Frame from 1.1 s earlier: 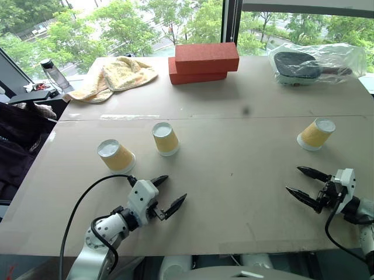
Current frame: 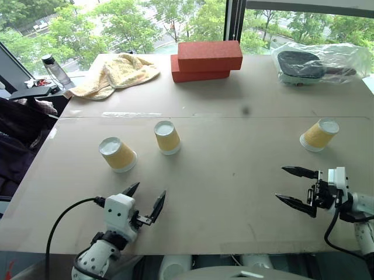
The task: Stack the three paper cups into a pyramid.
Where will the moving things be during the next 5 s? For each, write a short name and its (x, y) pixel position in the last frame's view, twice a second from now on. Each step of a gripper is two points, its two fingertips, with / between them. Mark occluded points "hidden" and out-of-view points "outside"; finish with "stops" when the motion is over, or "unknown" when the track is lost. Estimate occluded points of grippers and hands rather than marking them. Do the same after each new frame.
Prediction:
yellow paper cup: (118, 155) (123, 149) (120, 146) (124, 144) (214, 123) (236, 157) (237, 160) stops
yellow paper cup: (168, 138) (172, 135) (172, 135) (172, 135) (172, 135) (172, 135) (173, 135) (173, 134) (176, 137) (192, 150) (207, 155)
left gripper: (140, 182)/(165, 190) (92, 149)/(126, 150) (104, 136)/(134, 139) (109, 135)/(130, 135) (205, 104)/(222, 120) (236, 137)/(244, 159) (216, 100)/(233, 125) (157, 114)/(179, 124) (168, 121)/(187, 130) (188, 133)/(203, 145) (204, 134)/(218, 150)
right gripper: (281, 167)/(275, 194) (264, 159)/(260, 190) (262, 158)/(258, 189) (262, 153)/(257, 185) (278, 150)/(269, 179) (286, 153)/(275, 181) (287, 148)/(276, 177) (281, 147)/(273, 175) (280, 147)/(271, 175) (281, 148)/(272, 175) (283, 147)/(273, 175)

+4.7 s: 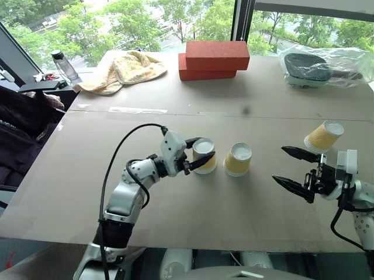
yellow paper cup: (204, 156) (210, 155) (216, 154) (217, 154) (216, 155) stops
yellow paper cup: (324, 137) (323, 137) (322, 136) (322, 135) (321, 135) (322, 133) (322, 129) (261, 132) (235, 136) stops
left gripper: (202, 138)/(216, 152) (205, 131)/(219, 149) (207, 124)/(222, 146) (200, 113)/(214, 139) (186, 99)/(197, 128) (181, 100)/(191, 130) (179, 103)/(189, 133) (174, 122)/(181, 154) (173, 129)/(179, 163) (167, 134)/(175, 164) (161, 145)/(173, 169)
right gripper: (281, 148)/(272, 176) (285, 147)/(274, 174) (289, 146)/(277, 173) (311, 135)/(292, 154) (344, 118)/(316, 123) (341, 121)/(317, 124) (338, 120)/(318, 122) (275, 116)/(258, 131) (246, 117)/(230, 138) (258, 127)/(247, 153) (274, 139)/(266, 166)

